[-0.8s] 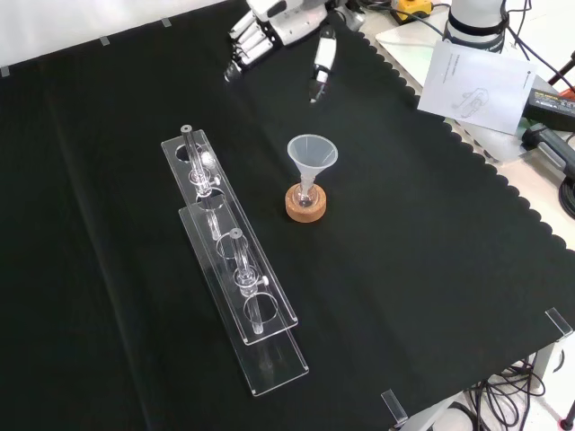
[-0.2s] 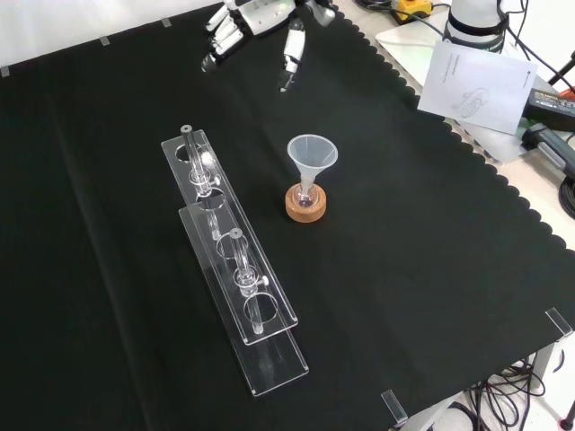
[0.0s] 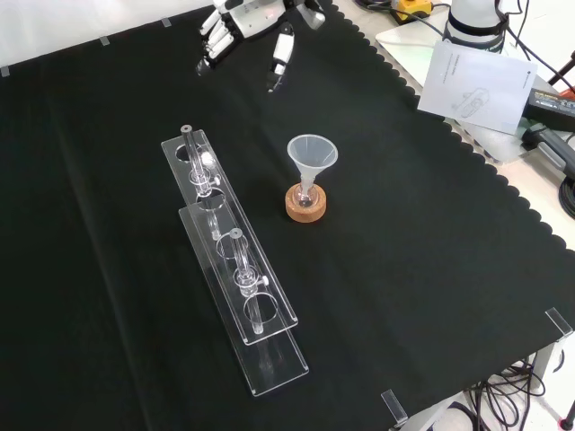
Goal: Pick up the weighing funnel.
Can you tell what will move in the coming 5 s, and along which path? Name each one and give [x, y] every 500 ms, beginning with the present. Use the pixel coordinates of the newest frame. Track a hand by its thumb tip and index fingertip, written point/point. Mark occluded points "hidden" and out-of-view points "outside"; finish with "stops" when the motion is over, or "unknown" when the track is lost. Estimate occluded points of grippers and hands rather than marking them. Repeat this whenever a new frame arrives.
white five-fingered robot hand: [270, 92]/[199, 75] [246, 105]/[181, 93] [226, 134]/[166, 131] [228, 152]/[175, 152] [231, 158]/[181, 157] [226, 159]/[183, 159] stops

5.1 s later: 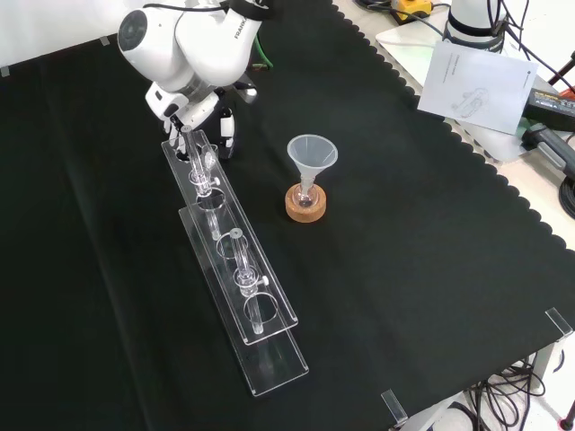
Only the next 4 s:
robot's hand: [215, 157] [206, 165] [208, 164] [207, 165] [204, 168] [206, 166] [209, 168] [212, 164] [214, 158]

